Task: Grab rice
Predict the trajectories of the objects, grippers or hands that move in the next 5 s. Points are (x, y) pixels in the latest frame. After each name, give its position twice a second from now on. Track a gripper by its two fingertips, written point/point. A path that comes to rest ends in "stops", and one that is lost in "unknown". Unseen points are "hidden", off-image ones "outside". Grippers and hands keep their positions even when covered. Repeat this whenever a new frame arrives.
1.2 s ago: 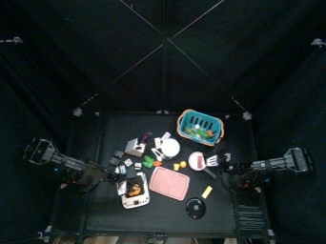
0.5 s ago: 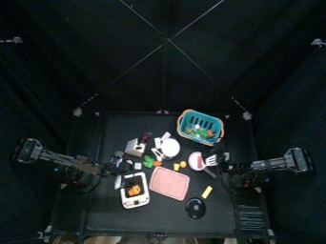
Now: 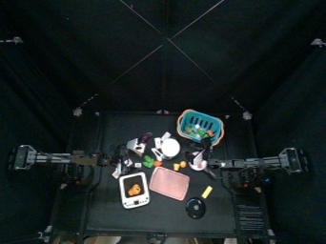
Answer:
robot's left gripper: (140, 153)/(140, 166) (132, 134)/(135, 146) (121, 131)/(127, 141) stops
robot's right gripper: (182, 151)/(190, 145) (162, 141)/(169, 137) (160, 133)/(168, 131) (156, 136)/(166, 133) (153, 141)/(163, 137) (152, 140)/(161, 136) (152, 142)/(161, 137) (151, 140)/(161, 136) (148, 138)/(158, 134) (150, 138)/(159, 133) (152, 138)/(161, 134)

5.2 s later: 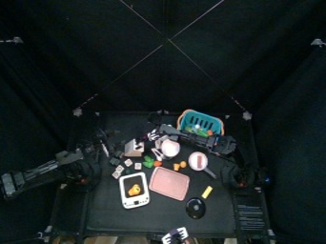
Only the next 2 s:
robot's right gripper: (153, 137)/(163, 133) (154, 140)/(163, 136) (152, 142)/(162, 138) (151, 144)/(160, 140) (151, 146)/(160, 142)

